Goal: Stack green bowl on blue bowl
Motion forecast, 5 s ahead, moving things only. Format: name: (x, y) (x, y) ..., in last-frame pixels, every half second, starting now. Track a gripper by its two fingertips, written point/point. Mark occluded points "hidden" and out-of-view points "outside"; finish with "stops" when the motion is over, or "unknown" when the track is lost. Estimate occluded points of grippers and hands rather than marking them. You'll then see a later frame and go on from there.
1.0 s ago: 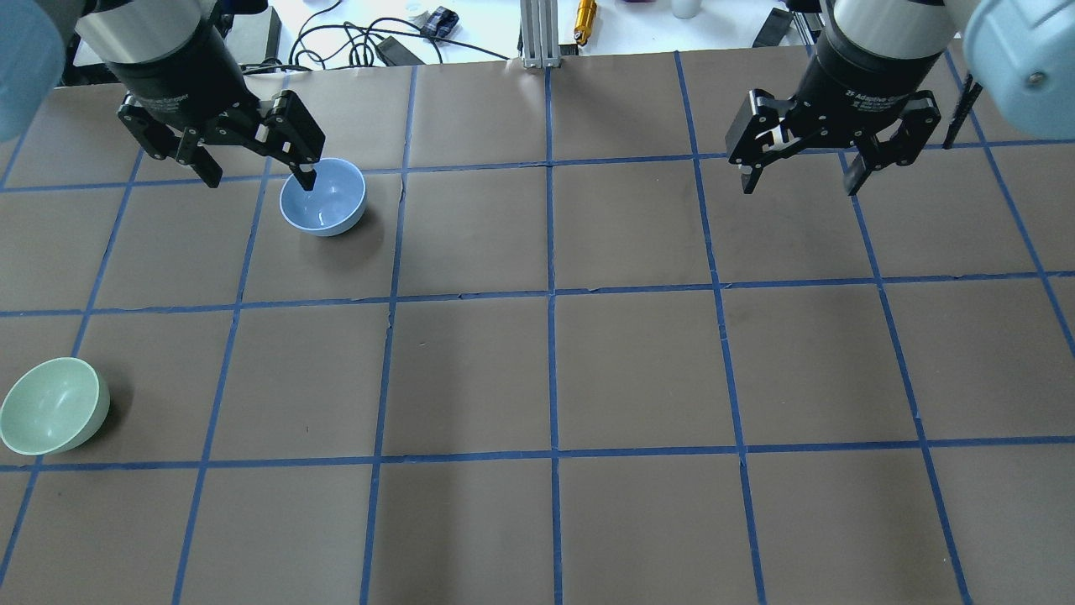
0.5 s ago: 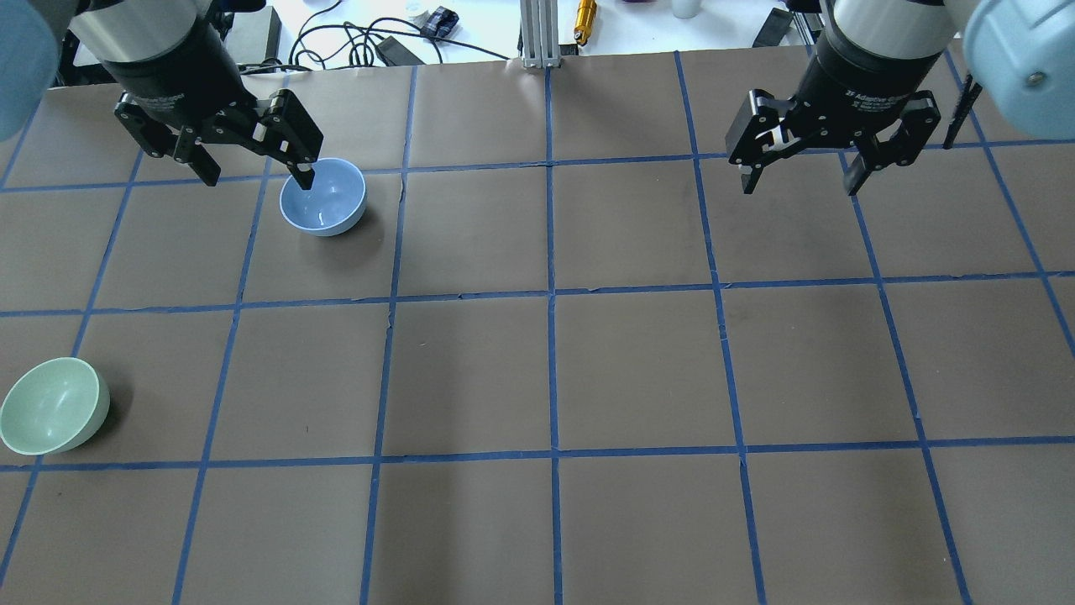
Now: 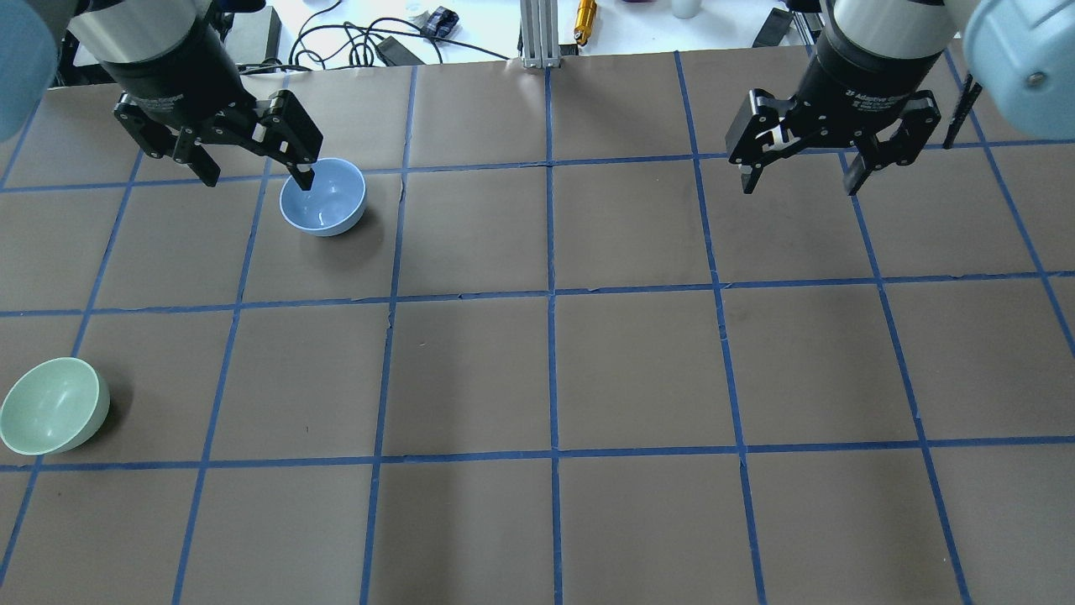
green bowl: (54, 405) (54, 405) (54, 405) (54, 405) (54, 405) (54, 405) (54, 405) (50, 412) (51, 374) (107, 275) (199, 204)
robot's left gripper: (221, 182)/(307, 185) (184, 192)/(267, 191) (61, 230)/(134, 229) outside/(19, 285) outside/(2, 360) outside/(27, 399) outside/(33, 416) (23, 416)/(26, 417) (21, 378)/(23, 378) (83, 271)/(85, 271) (188, 200)/(190, 200)

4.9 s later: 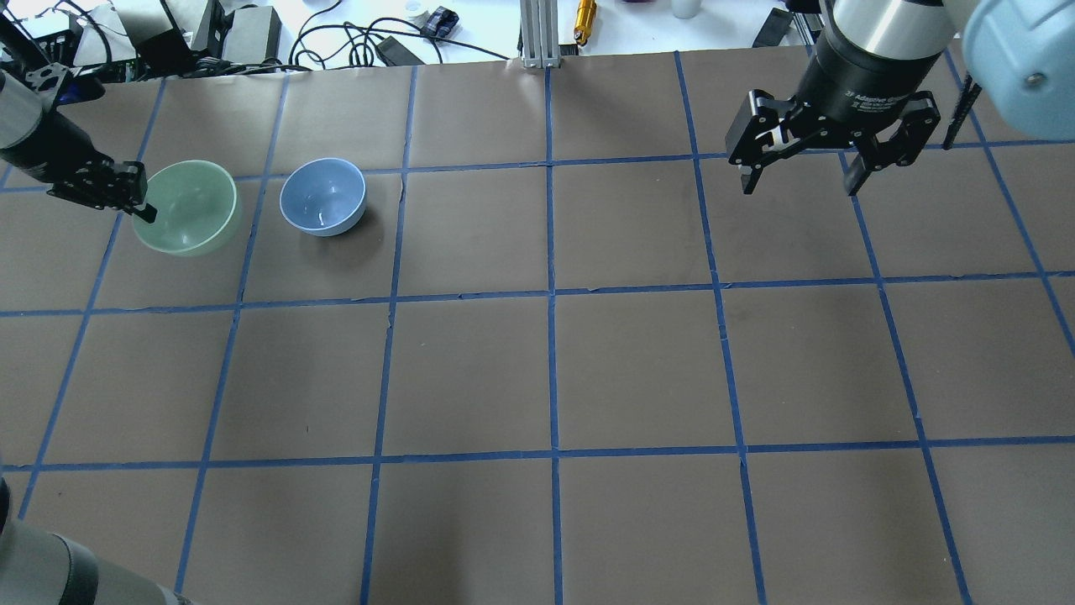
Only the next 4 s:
green bowl: (186, 208) (255, 186) (305, 174) (316, 181) (317, 187) stops
robot's left gripper: (170, 208)/(173, 208) (245, 185)/(248, 185) (266, 188)/(268, 187) (279, 195)/(282, 194) (251, 188)/(291, 182) (263, 154)/(330, 148) (264, 159)/(343, 153) (243, 184)/(329, 178) (237, 187)/(323, 178)

